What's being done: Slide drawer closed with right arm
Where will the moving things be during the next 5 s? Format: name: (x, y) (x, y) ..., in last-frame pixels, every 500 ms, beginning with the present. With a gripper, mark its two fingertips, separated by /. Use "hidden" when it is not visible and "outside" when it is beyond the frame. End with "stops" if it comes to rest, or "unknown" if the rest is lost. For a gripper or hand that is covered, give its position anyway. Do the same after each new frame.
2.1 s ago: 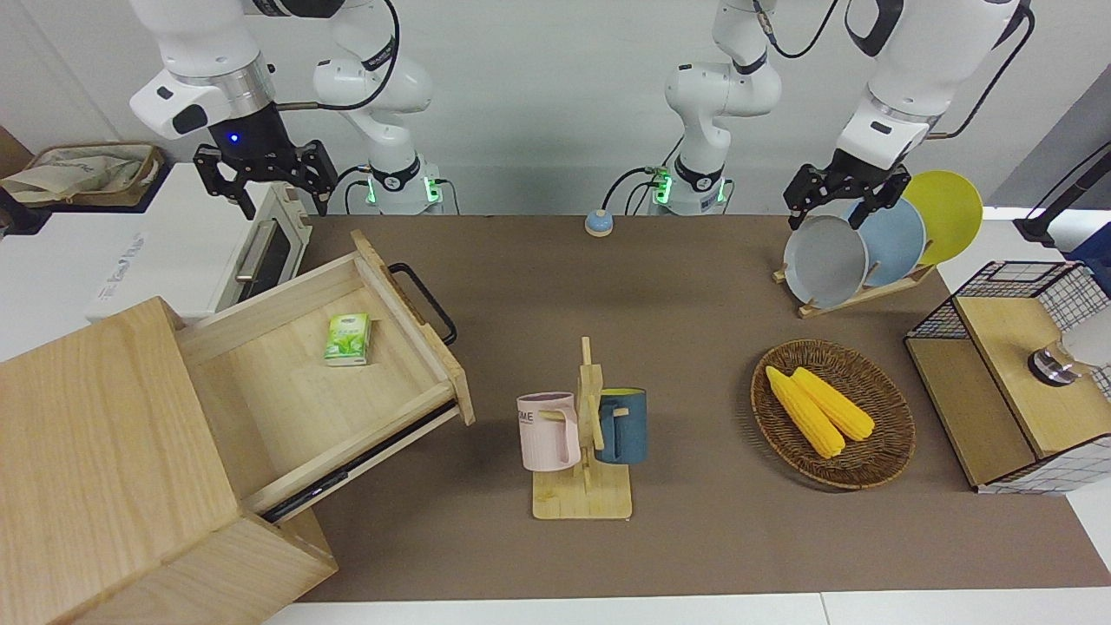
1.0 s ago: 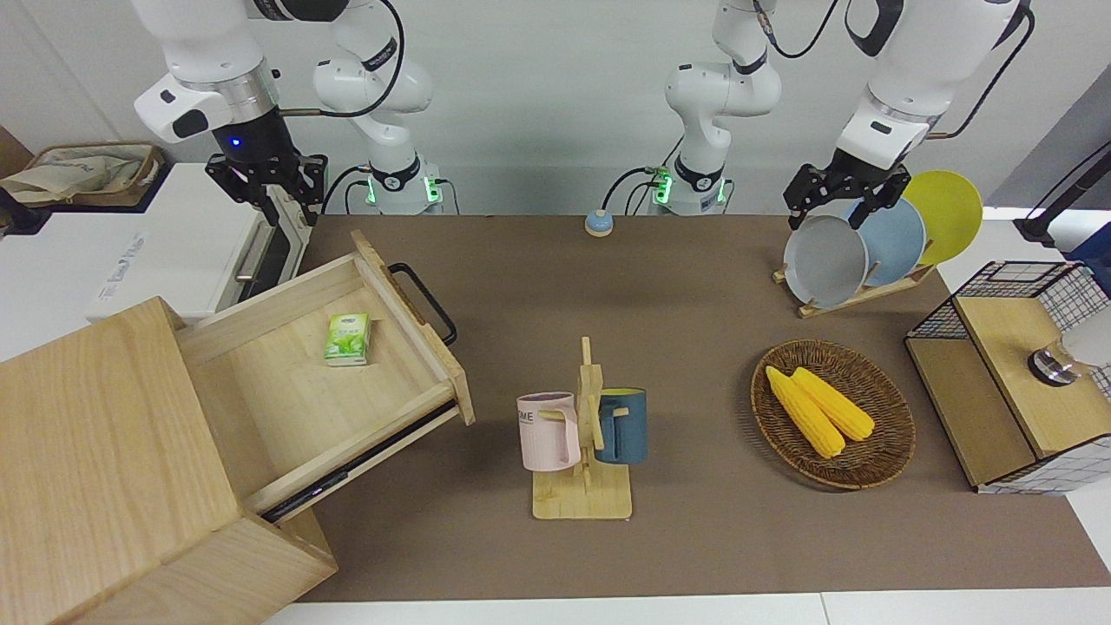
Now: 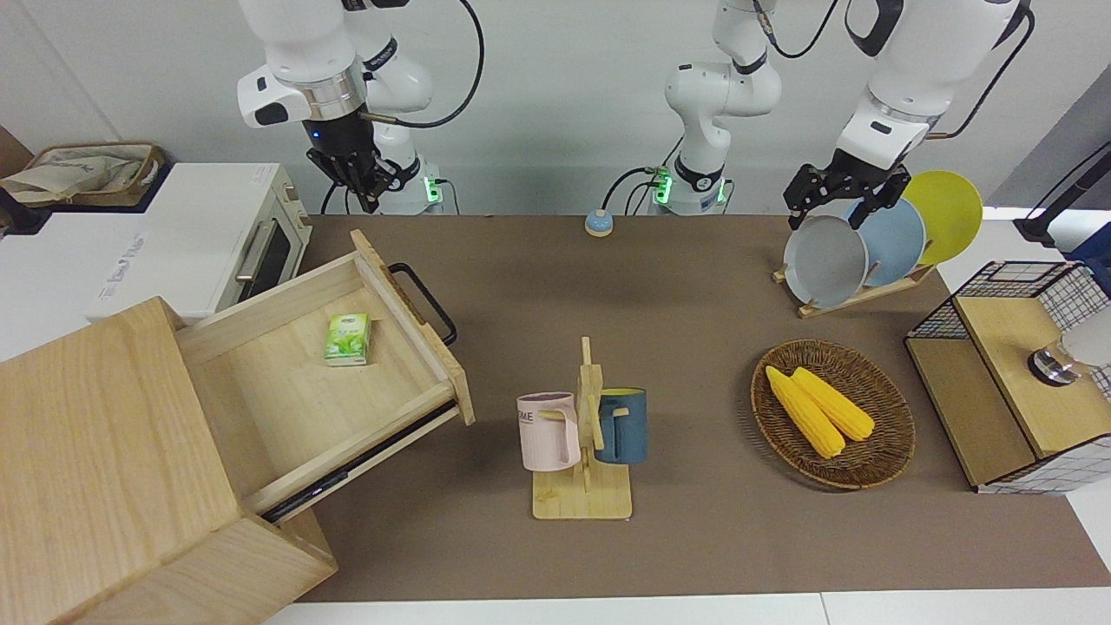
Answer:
wooden drawer with black handle: (318, 377) (318, 377) (318, 377) (318, 377) (318, 377) (318, 377) (317, 377) (316, 378) (315, 378) (309, 382) (292, 390)
small green packet: (347, 339) (347, 339) (347, 339) (347, 339) (347, 339) (347, 339) (347, 339) (345, 339) (344, 340) (337, 344) (320, 352)
left gripper: (368, 212)/(373, 212) (401, 205)/(407, 205) (442, 222)/(447, 221) (463, 237)/(468, 235) (470, 250)/(475, 248) (472, 274)/(478, 272) (467, 295)/(474, 293) (459, 310)/(466, 307) (450, 325)/(457, 322) (439, 335)/(446, 331) (423, 344)/(430, 341)

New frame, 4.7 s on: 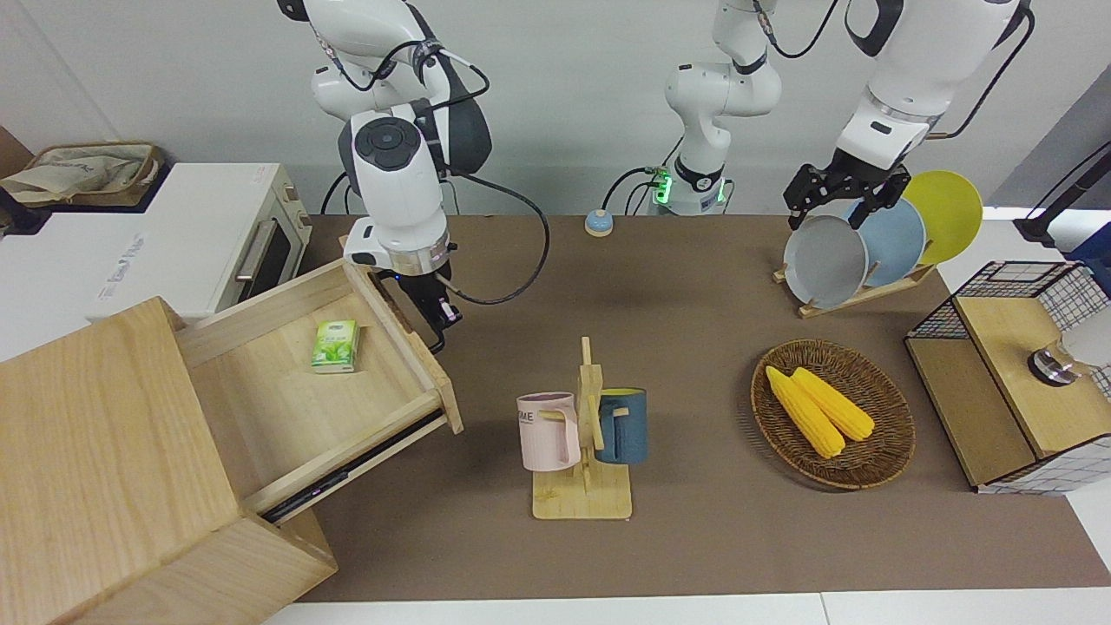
wooden drawer with black handle: (306, 384) (286, 393) (258, 408) (232, 422) (212, 433) (171, 455) (135, 474) stops
small green packet: (333, 345) (314, 355) (285, 370) (258, 384) (241, 392) hidden hidden hidden hidden hidden hidden
left gripper: (436, 337)/(443, 333) (416, 348)/(423, 345) (388, 359)/(396, 355) (361, 369)/(370, 364) (342, 375)/(350, 370) (302, 386)/(311, 382) (267, 396)/(276, 393) (269, 398)/(277, 395) (270, 400)/(279, 397) (277, 378)/(297, 385) (282, 326)/(328, 341)

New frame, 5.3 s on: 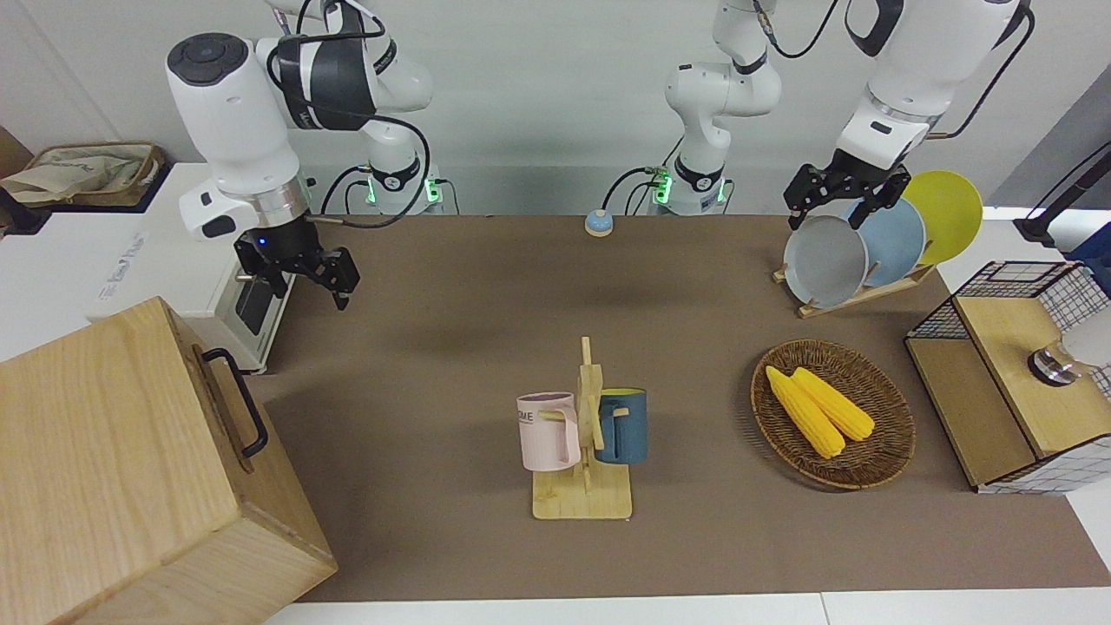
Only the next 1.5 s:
left gripper: (281, 297)/(342, 309) (274, 257)/(338, 264) (261, 217)/(327, 219) (250, 219)/(318, 220)

